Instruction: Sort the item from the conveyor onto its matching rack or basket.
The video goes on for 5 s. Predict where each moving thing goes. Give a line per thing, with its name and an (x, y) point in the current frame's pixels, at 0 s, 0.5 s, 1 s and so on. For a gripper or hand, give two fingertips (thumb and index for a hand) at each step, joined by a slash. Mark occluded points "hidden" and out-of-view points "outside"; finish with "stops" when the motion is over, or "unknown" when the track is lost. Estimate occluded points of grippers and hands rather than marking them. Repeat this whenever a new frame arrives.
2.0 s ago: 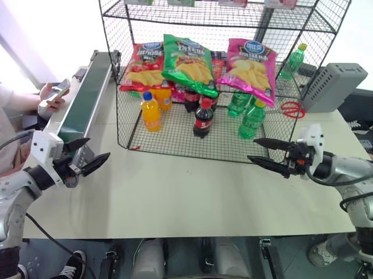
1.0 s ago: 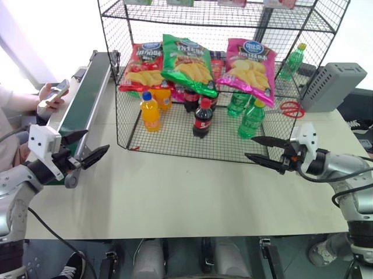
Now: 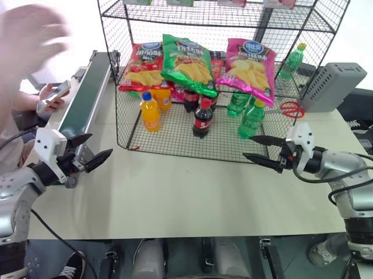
pink chip bag: (248, 70) (250, 71) (207, 68) (120, 50) (73, 16) (87, 49) (93, 73) (85, 88) (78, 107) (67, 131) (56, 153)
left gripper: (93, 134)/(113, 149) (93, 135)/(113, 151) (93, 136)/(114, 151) (93, 137)/(114, 152) (94, 138)/(114, 154) (93, 141)/(113, 156) (93, 145)/(112, 160) (68, 146)/(92, 164) (37, 158)/(59, 184) (21, 153)/(43, 178) (29, 156)/(45, 183)
right gripper: (248, 138)/(242, 153) (247, 139)/(241, 156) (247, 139)/(241, 156) (246, 138)/(240, 155) (245, 139)/(239, 156) (243, 138)/(237, 155) (239, 138)/(234, 156) (217, 139)/(212, 166) (194, 139)/(189, 167) (192, 139)/(188, 166) (195, 136)/(192, 164)
hand on the right: (66, 48)/(68, 33) (205, 60)/(226, 53) (193, 51)/(211, 45) (117, 29)/(128, 20) (61, 15)/(63, 6) (93, 51)/(94, 40) (108, 74)/(110, 61) (32, 141)/(30, 148) outside outside outside

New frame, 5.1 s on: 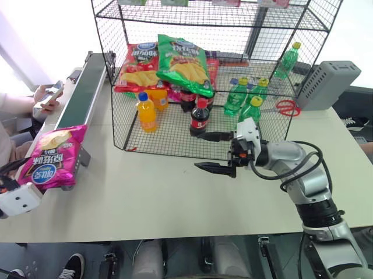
pink chip bag: (54, 158) (53, 154) (64, 141) (102, 146) (142, 137) (159, 137) (178, 128) (246, 73) (278, 55) (270, 66) (266, 67)
left gripper: (31, 157)/(47, 185) (45, 159)/(49, 167) (55, 147)/(55, 149) (92, 151)/(89, 150) (127, 145)/(124, 144) (142, 143)/(139, 142) (141, 140)/(141, 142) (143, 128)/(151, 138) (149, 121)/(160, 137) (151, 121)/(164, 138) (152, 120)/(166, 138)
right gripper: (196, 136)/(194, 164) (199, 134)/(195, 161) (202, 139)/(200, 166) (205, 150)/(208, 174) (205, 152)/(206, 174) (202, 156)/(199, 167) (210, 153)/(207, 157) (258, 108)/(255, 111) (287, 79)/(284, 83) (287, 77)/(280, 87) (285, 75)/(271, 94)

